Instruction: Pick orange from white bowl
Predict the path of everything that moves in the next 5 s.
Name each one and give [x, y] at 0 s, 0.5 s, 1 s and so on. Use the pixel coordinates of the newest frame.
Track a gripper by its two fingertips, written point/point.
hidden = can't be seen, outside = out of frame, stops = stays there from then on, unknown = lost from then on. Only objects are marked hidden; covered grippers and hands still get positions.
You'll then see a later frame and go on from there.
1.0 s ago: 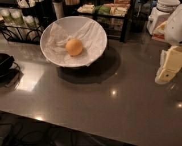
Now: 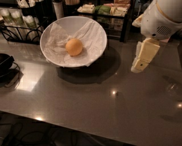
robot gripper: [134, 70]/[133, 24] [125, 68]/[123, 22] [118, 66]/[119, 23] [110, 63]/[114, 23] [105, 61]/[110, 23] [98, 60]/[104, 23] [86, 59]/[93, 25] [81, 56]/[88, 24] [79, 55]/[86, 24] [78, 56]/[86, 25] [74, 58]/[84, 29]

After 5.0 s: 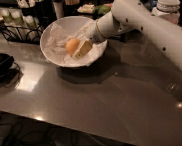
robot gripper: [74, 58]/[84, 29] [70, 56]/[78, 31] [69, 56]/[76, 32] [69, 57]/[75, 34] [73, 58]/[79, 34] [73, 58]/[79, 35] [73, 58]/[79, 35] [72, 56]/[77, 37] stops

